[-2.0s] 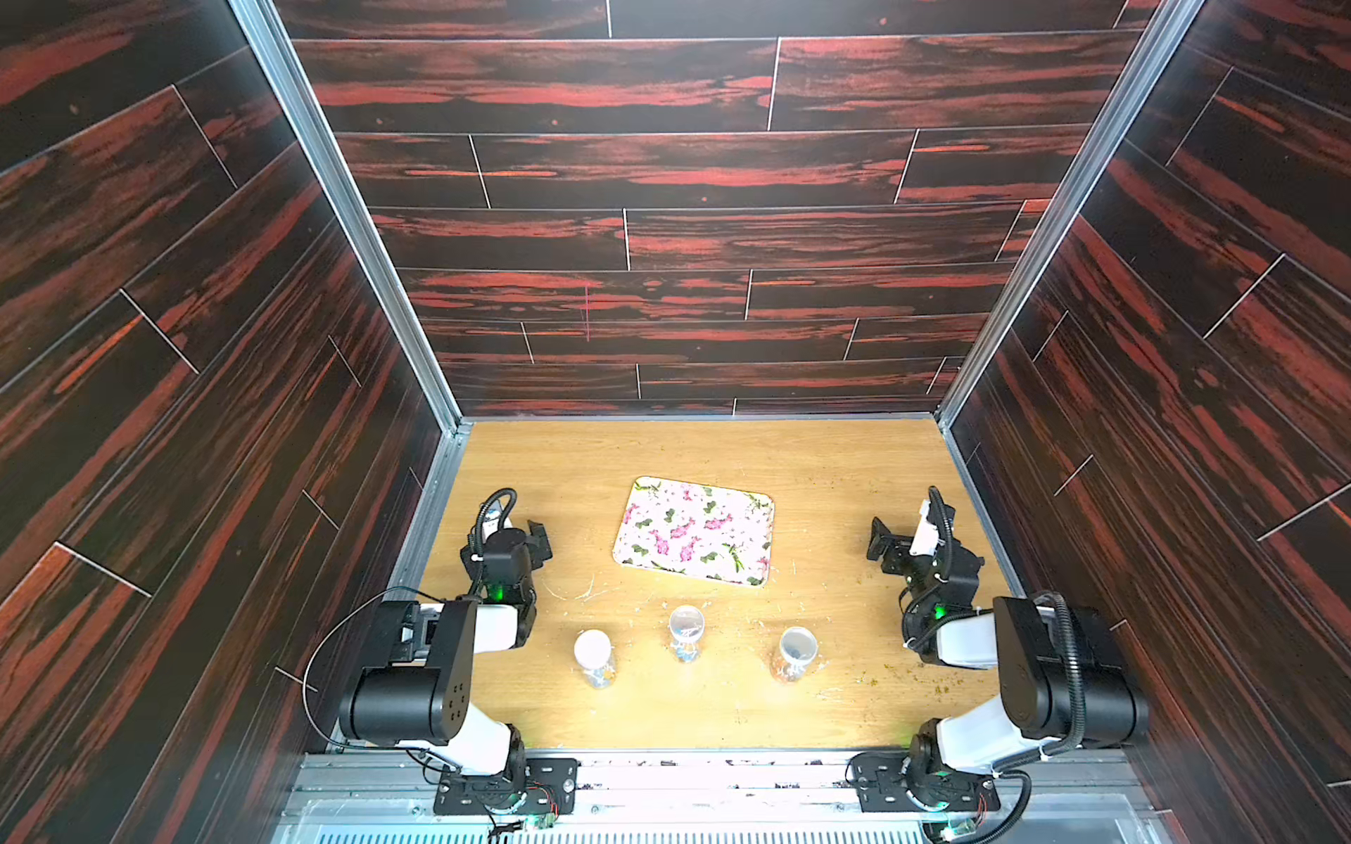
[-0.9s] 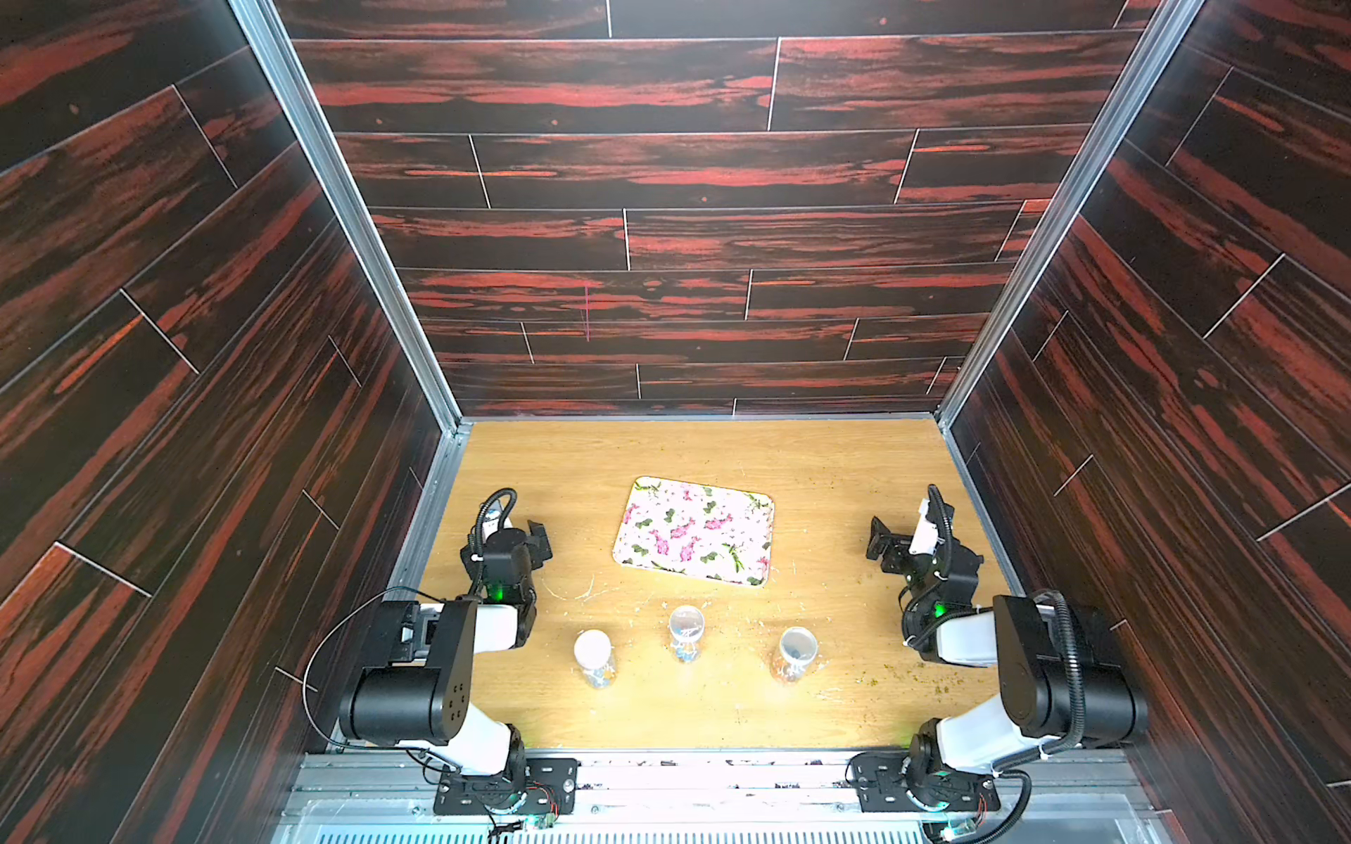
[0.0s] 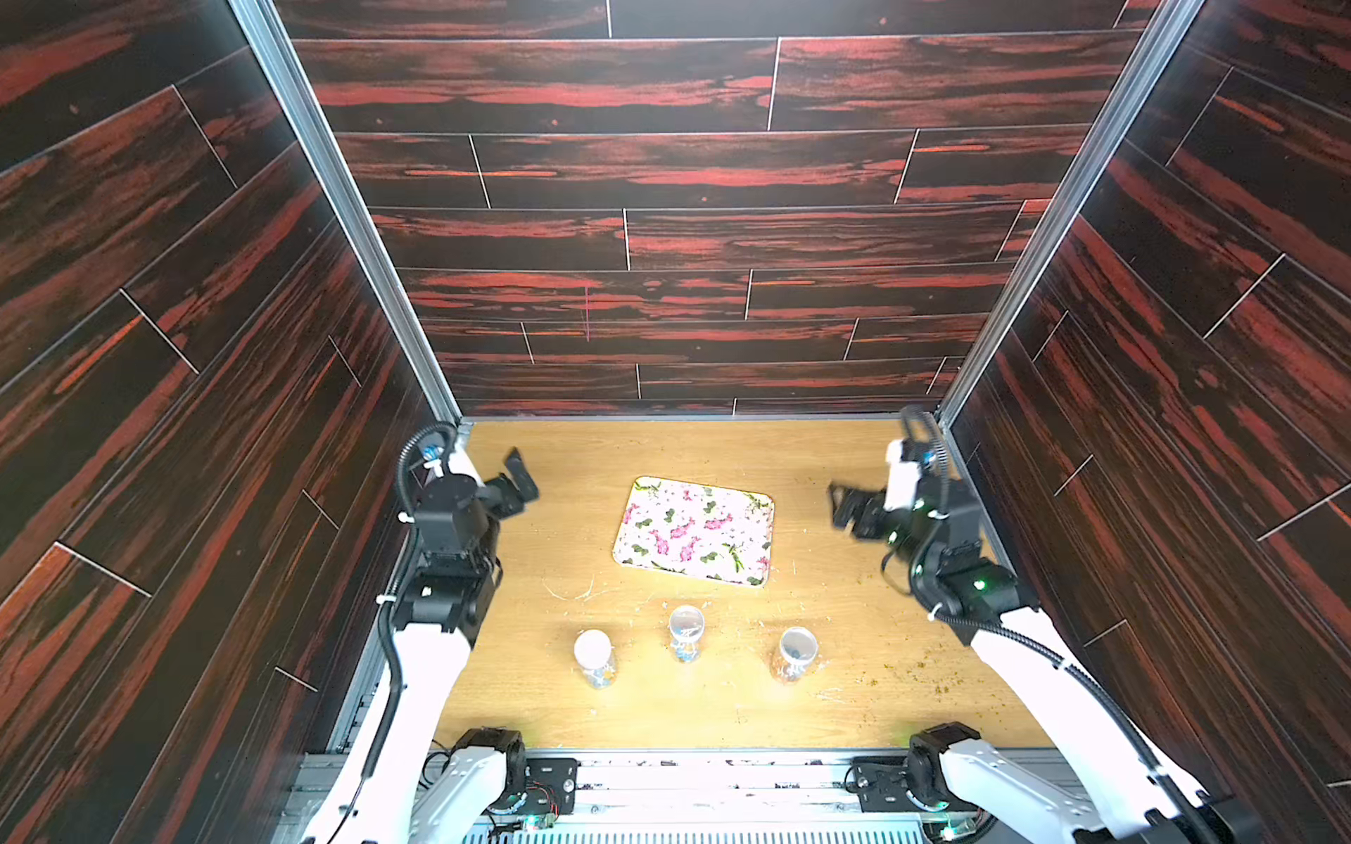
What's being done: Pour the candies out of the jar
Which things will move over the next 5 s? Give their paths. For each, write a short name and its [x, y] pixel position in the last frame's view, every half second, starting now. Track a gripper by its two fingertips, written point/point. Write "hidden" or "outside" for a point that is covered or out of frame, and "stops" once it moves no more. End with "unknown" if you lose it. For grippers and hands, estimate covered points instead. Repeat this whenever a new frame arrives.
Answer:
clear candy jar: [794, 656] [794, 656] [794, 656] [794, 656] [793, 656] [789, 639] [779, 553] [766, 545] [754, 537] [741, 530] [741, 532]
clear round jar lid: [798, 644] [798, 644] [798, 644] hidden hidden hidden [796, 546] [786, 535] [776, 524] [766, 513] [766, 513]
robot's left gripper: [460, 474]/[520, 453] [541, 535]/[597, 526] [549, 549]/[603, 542] [552, 551]/[605, 543] [556, 551]/[608, 543] [561, 549]/[612, 542] [629, 512]/[677, 534] [719, 493]/[745, 553] [735, 501]/[755, 562] [746, 515]/[758, 559] [751, 525]/[759, 562]
robot's right gripper: [832, 487]/[882, 492] [772, 604]/[821, 603] [768, 626]/[817, 625] [780, 653]/[828, 649] [774, 650]/[814, 645] [778, 644]/[811, 640] [784, 536]/[815, 535] [773, 499]/[799, 490] [765, 519]/[786, 507] stops

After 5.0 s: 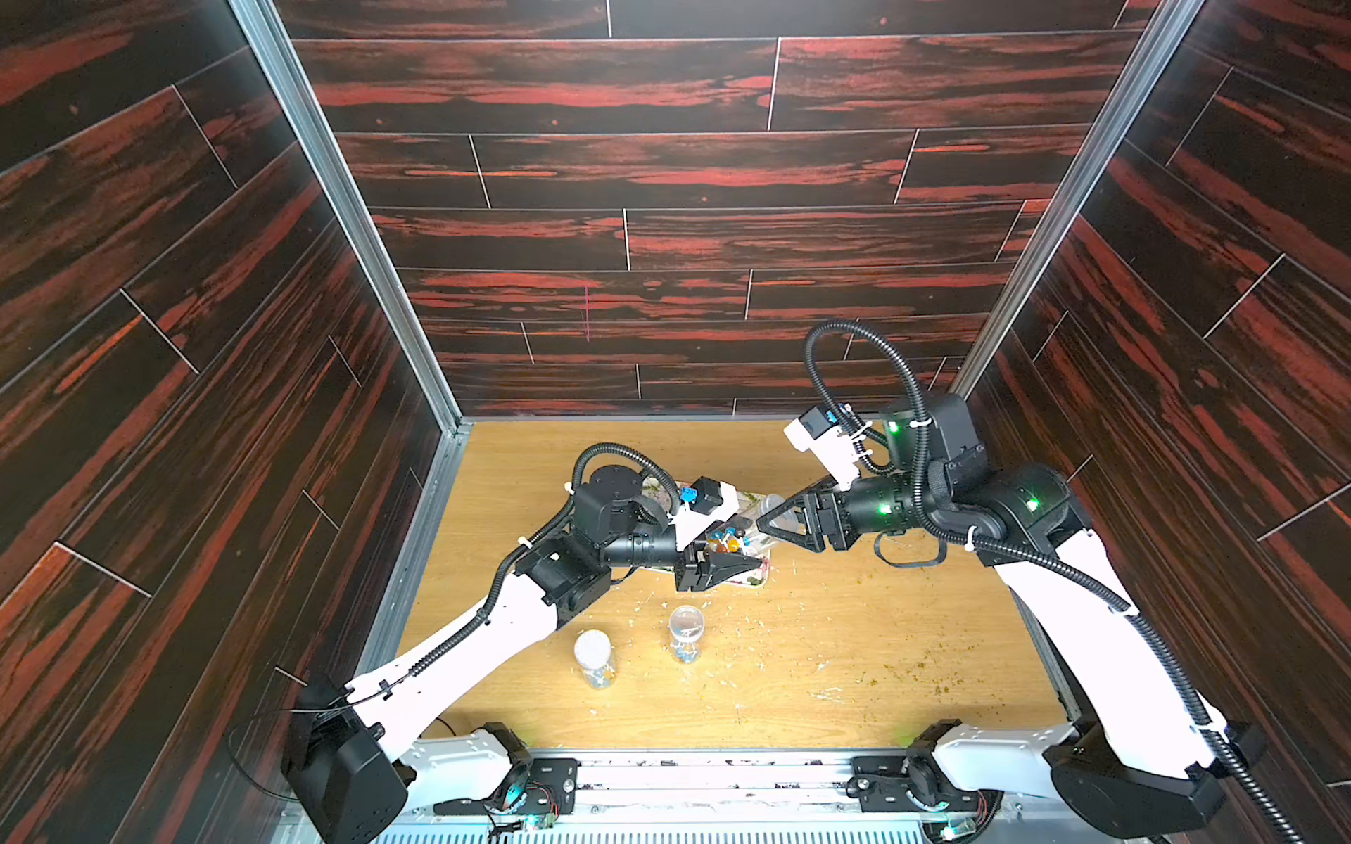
robot's right gripper: [760, 524]/[778, 512] [754, 522]/[781, 504] [768, 522]/[800, 507] [746, 505]/[780, 499] [741, 505]/[771, 501] [745, 501]/[768, 498] [743, 503]/[766, 498] [744, 510]/[761, 493] [753, 517]/[762, 491] [761, 500]/[782, 481] [735, 485]/[768, 481]

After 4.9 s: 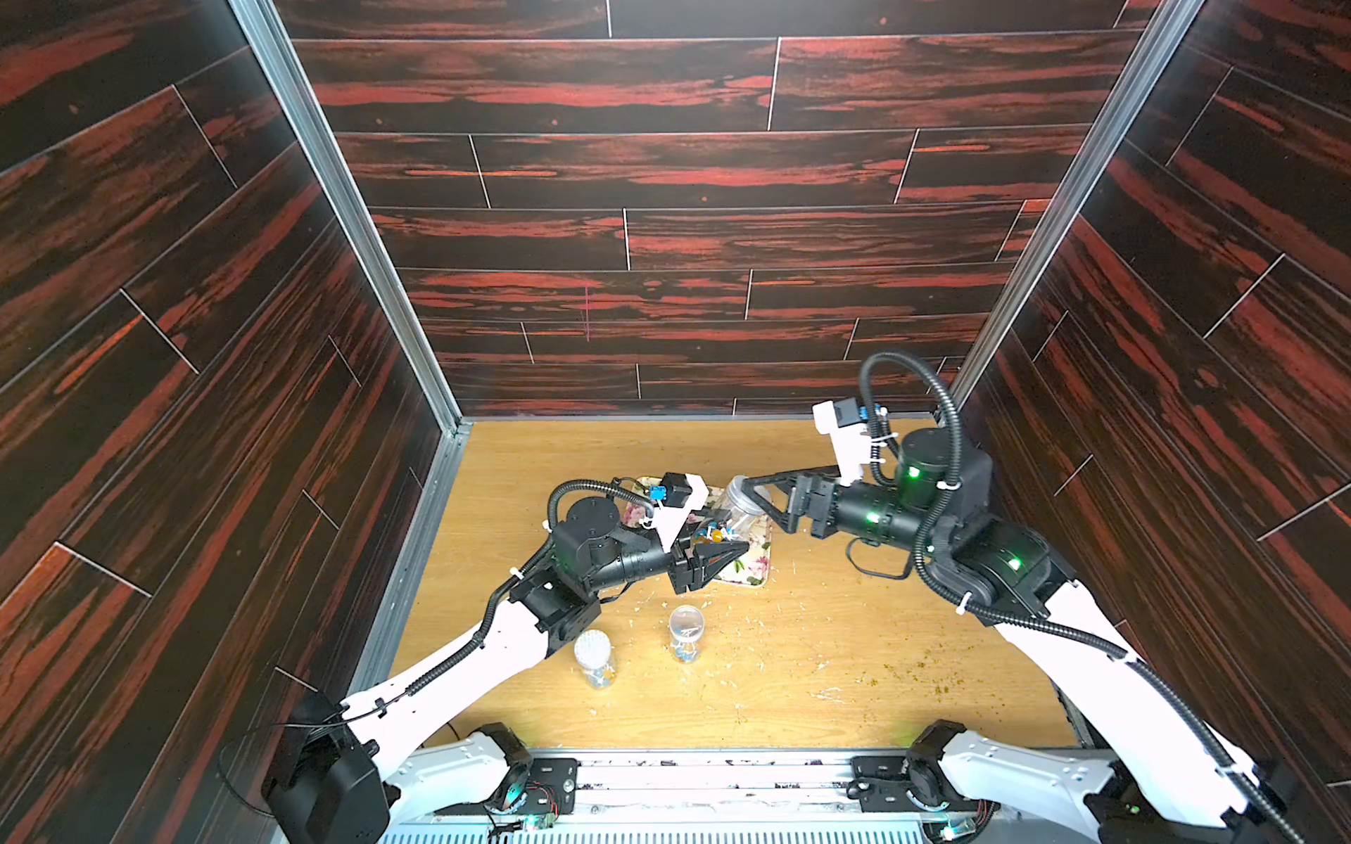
robot's right gripper: [745, 484]/[775, 479] [734, 487]/[768, 484] [731, 492]/[762, 488] [733, 495]/[755, 488] [750, 509]/[759, 489] [760, 505]/[766, 472] [776, 496]/[798, 477] [741, 483]/[777, 485] [733, 486]/[769, 487] [732, 488]/[755, 486] [740, 497]/[755, 482]

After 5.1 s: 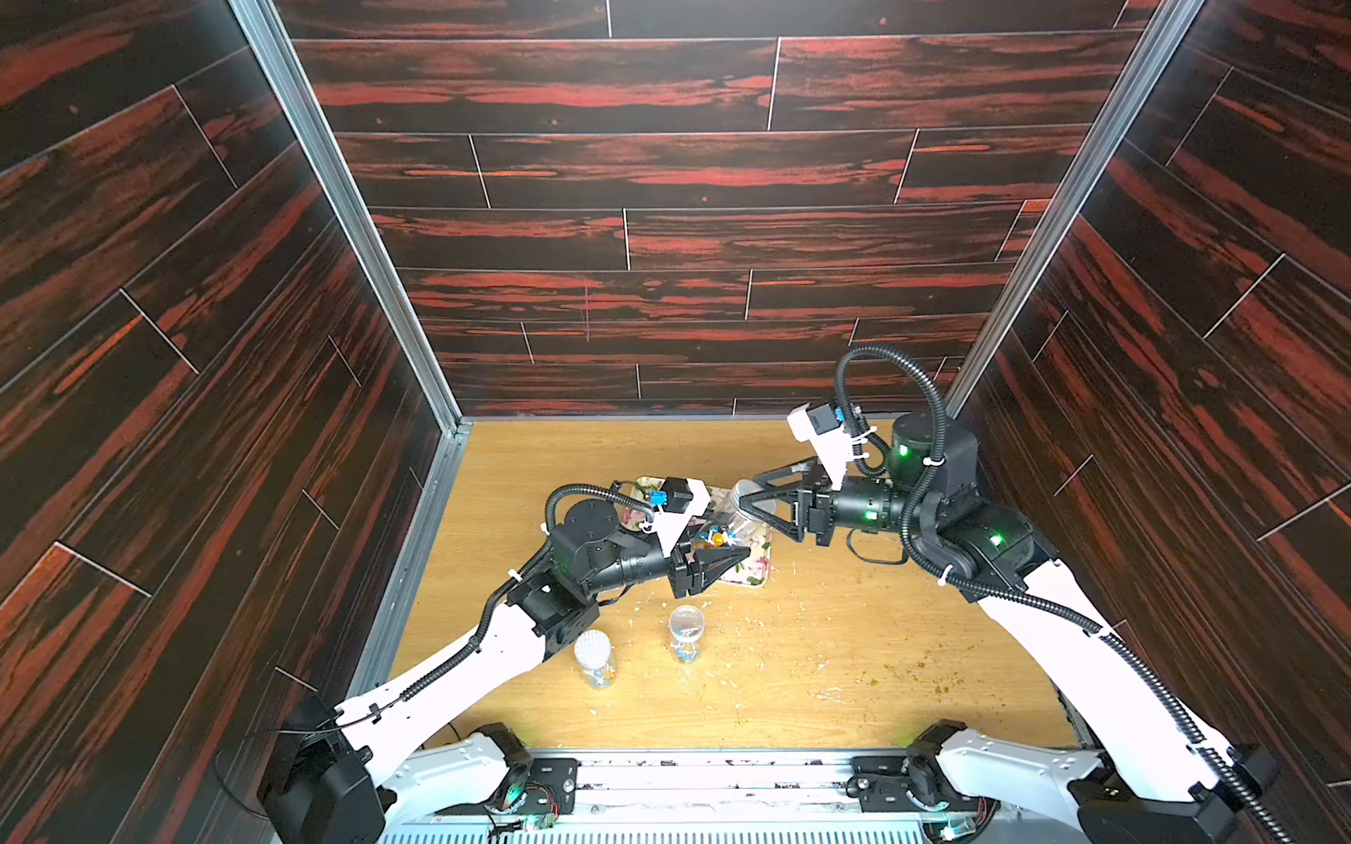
clear round jar lid: [749, 498] [749, 498] [745, 496] [743, 496] [741, 496] [743, 498] [745, 501] [748, 501] [747, 521] [742, 556] [741, 563]
robot's right gripper: [743, 499]/[756, 482] [756, 493]/[767, 461] [744, 486]/[778, 475] [731, 480]/[773, 482] [722, 485]/[761, 487] [725, 490]/[750, 488] [730, 497]/[748, 485] [746, 511]/[750, 488] [753, 493]/[763, 459] [760, 491]/[774, 461] [787, 474]/[824, 455]

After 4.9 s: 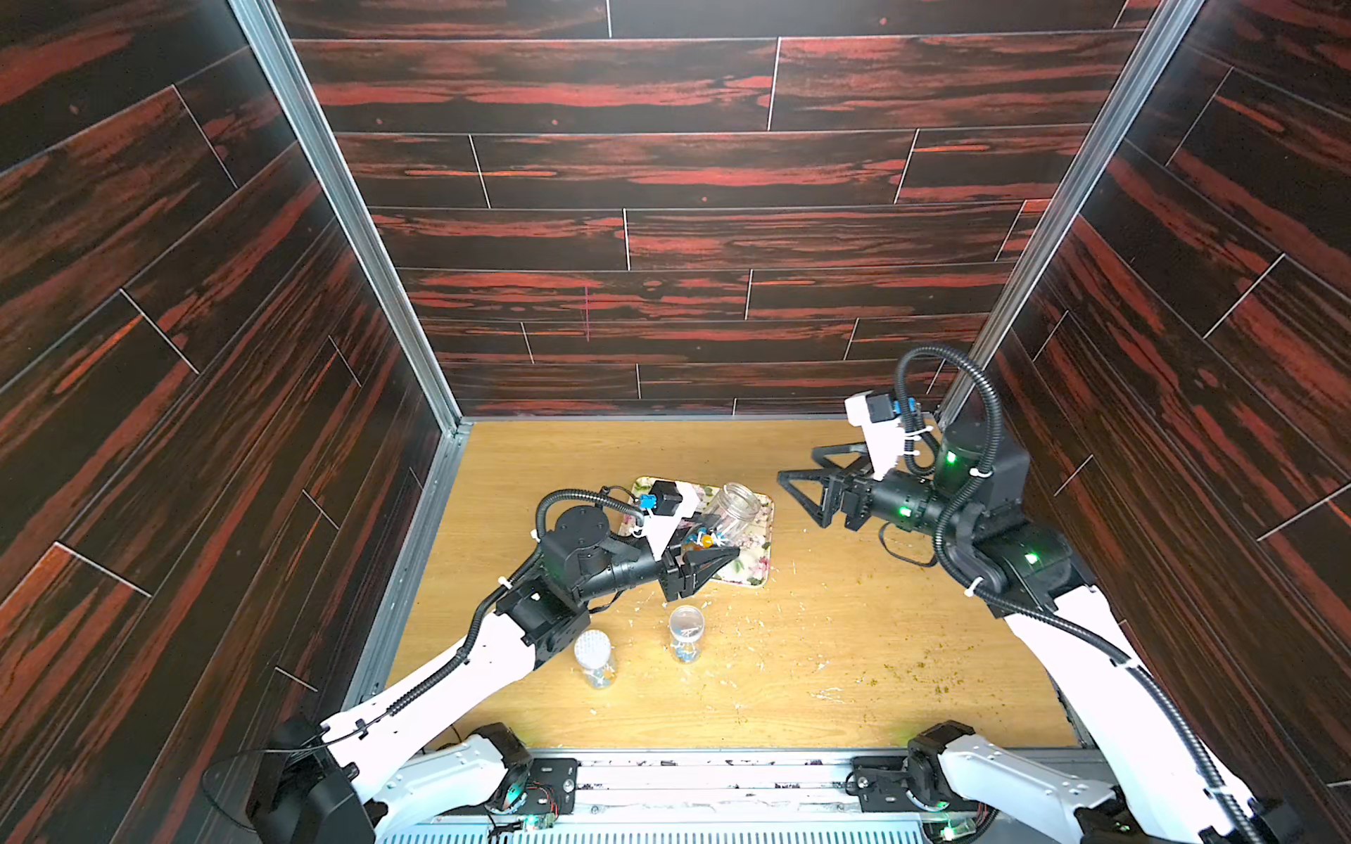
robot's right gripper: [780, 475]/[813, 453] [789, 494]/[828, 486] [794, 518]/[834, 515] [741, 553]/[776, 551] [723, 553]/[759, 548] [723, 560]/[758, 551] [728, 566]/[757, 557] [733, 565]/[755, 558] [733, 555]/[763, 546] [729, 570]/[761, 560] [728, 575]/[757, 565]

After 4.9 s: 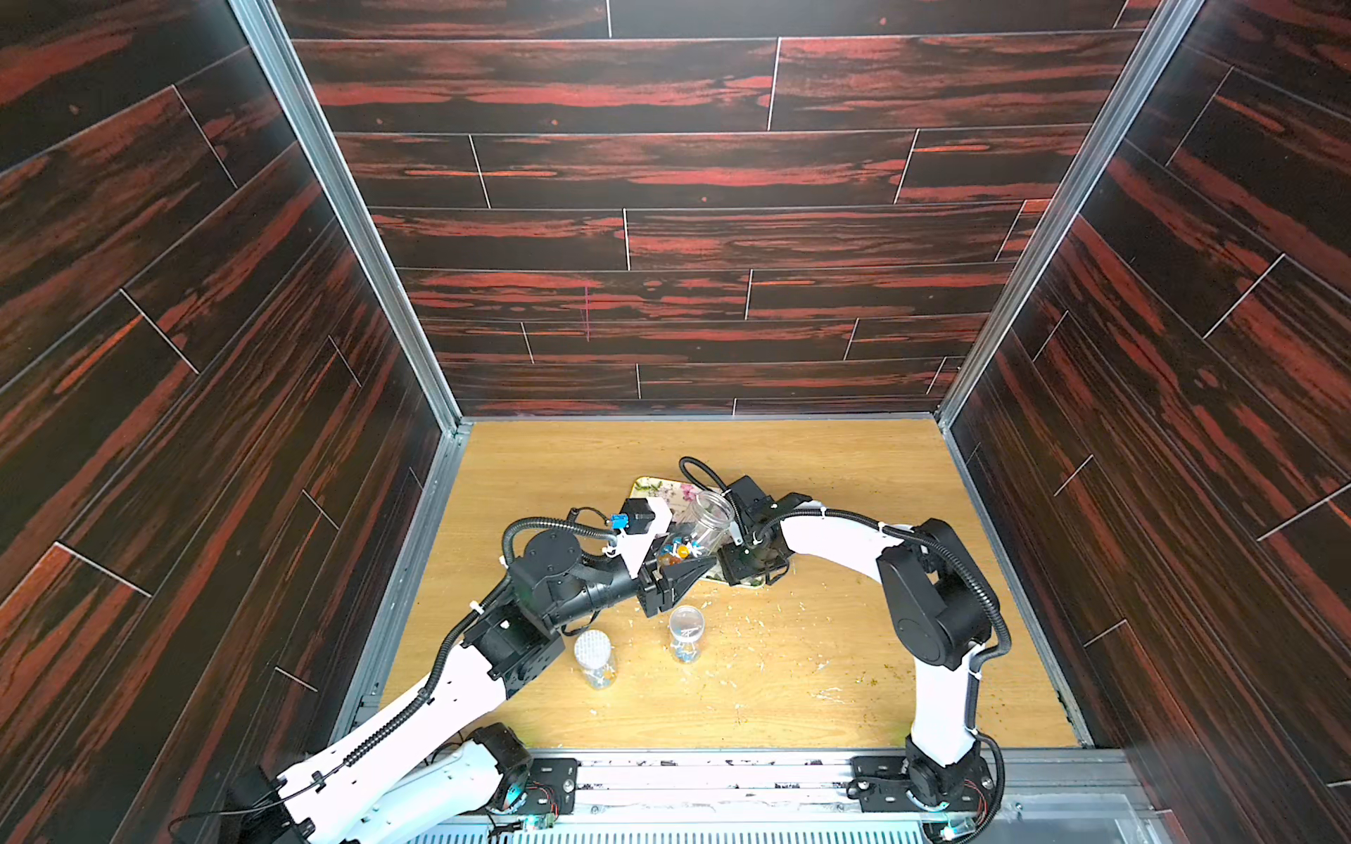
clear candy jar: [703, 530] [702, 531] [701, 531] [701, 528] [696, 523] [681, 519] [679, 529] [677, 529] [671, 521] [670, 526] [677, 532]
clear round jar lid: [737, 568] [762, 575] [786, 583] [790, 594] stops
robot's left gripper: [695, 528]/[715, 559] [693, 529]/[713, 561] [694, 530]/[714, 561] [694, 530]/[715, 561] [683, 523]/[705, 549] [672, 527]/[695, 545] [669, 541]/[690, 558] [658, 543]/[679, 563] [649, 534]/[667, 557] [640, 537]/[654, 563] [640, 533]/[648, 561]
robot's right gripper: [727, 576]/[758, 565] [732, 573]/[755, 564] [777, 586]/[803, 580] [777, 595]/[814, 588] [810, 550]/[851, 552] [825, 556]/[867, 560] [831, 564]/[872, 569] [832, 564]/[873, 568] [833, 575]/[873, 579] stops

